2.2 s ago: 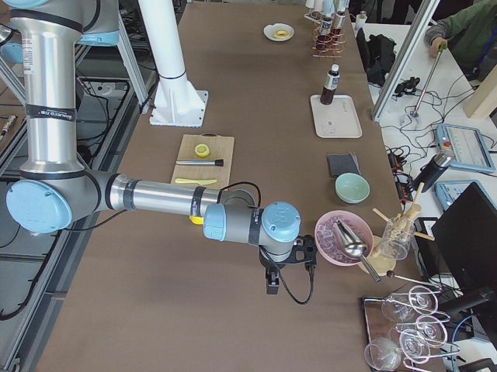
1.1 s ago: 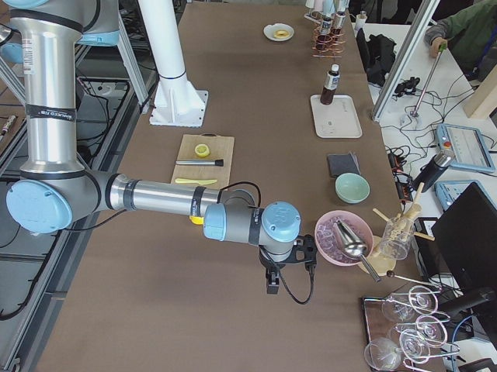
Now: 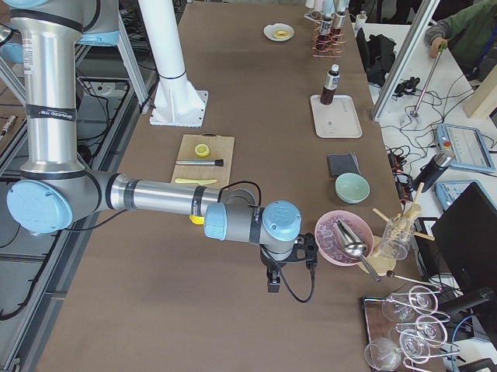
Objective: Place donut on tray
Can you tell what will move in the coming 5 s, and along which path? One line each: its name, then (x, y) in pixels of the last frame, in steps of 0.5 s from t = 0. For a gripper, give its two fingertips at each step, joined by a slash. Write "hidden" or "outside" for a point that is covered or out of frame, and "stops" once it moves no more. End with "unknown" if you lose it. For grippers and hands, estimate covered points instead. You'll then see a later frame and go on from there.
left gripper: (273, 292)/(274, 288) (275, 284)/(276, 280) (277, 277)/(277, 272) (279, 269)/(279, 264) (278, 270)/(278, 265) stops
right gripper: outside outside outside (282, 12)/(283, 9) (282, 18)/(282, 15) (281, 25)/(282, 22) stops

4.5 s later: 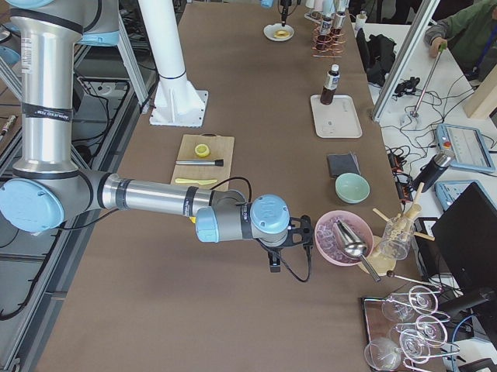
white plate: (279, 32) (279, 33) (280, 33) (280, 34) (285, 30) (285, 33) (283, 41) (281, 56) (281, 74) (280, 89) (279, 92)
glazed donut: (281, 33) (282, 34) (283, 35) (283, 36) (289, 31) (290, 34) (288, 43) (287, 58) (286, 76) (285, 91) (284, 94)
left gripper: (275, 272)/(276, 267) (275, 272)/(276, 267) (275, 272)/(276, 267) (275, 272)/(276, 267) (276, 266)/(276, 262) (279, 239)/(279, 235) (282, 197)/(284, 193) (278, 166)/(280, 163) (270, 140)/(272, 136) (262, 118)/(265, 115) (257, 117)/(260, 113)
right gripper: (283, 27)/(283, 25) (283, 27)/(283, 25) (283, 27)/(283, 25) (283, 27)/(283, 25) (285, 23)/(286, 20) (284, 26)/(285, 23) (280, 34)/(281, 32) (276, 48)/(277, 45) (272, 64)/(273, 62) (269, 77)/(270, 75) (266, 81)/(267, 78)

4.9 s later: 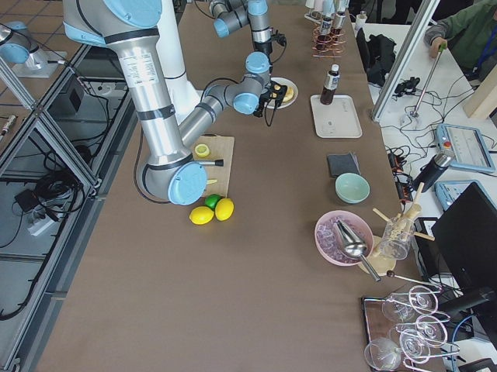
white plate: (280, 92) (279, 92) (278, 92) (279, 93) (288, 97) (302, 102) (326, 107) (340, 112) (341, 115) stops
glazed donut: (284, 94) (284, 93) (283, 93) (284, 93) (291, 96) (304, 100) (328, 106) (342, 110) (343, 113) stops
left gripper: (257, 117)/(260, 114) (260, 113)/(261, 109) (262, 108)/(262, 104) (266, 105)/(264, 102) (273, 108)/(272, 105) (286, 110)/(285, 108) (309, 114)/(308, 111) (322, 117)/(321, 114) (321, 122)/(320, 117) (316, 138)/(316, 134) (307, 168)/(309, 164)
right gripper: (266, 81)/(267, 78) (265, 81)/(266, 78) (264, 81)/(265, 78) (264, 77)/(265, 74) (267, 62)/(268, 59) (269, 52)/(270, 48) (270, 48)/(271, 45) (270, 47)/(271, 44) (271, 47)/(272, 44) (272, 42)/(273, 39) (275, 31)/(276, 28)

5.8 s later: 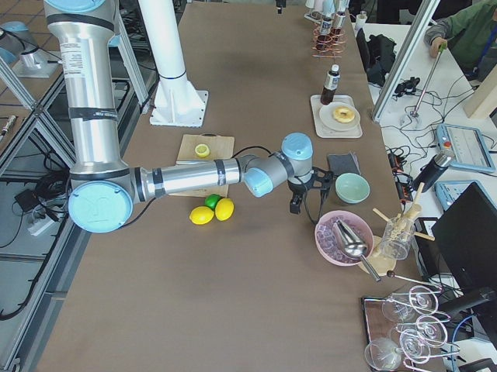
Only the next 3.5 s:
left gripper: (294, 213)/(297, 212) (297, 256)/(300, 253) (297, 264)/(299, 260) (296, 267)/(298, 263) (295, 269)/(297, 265) stops

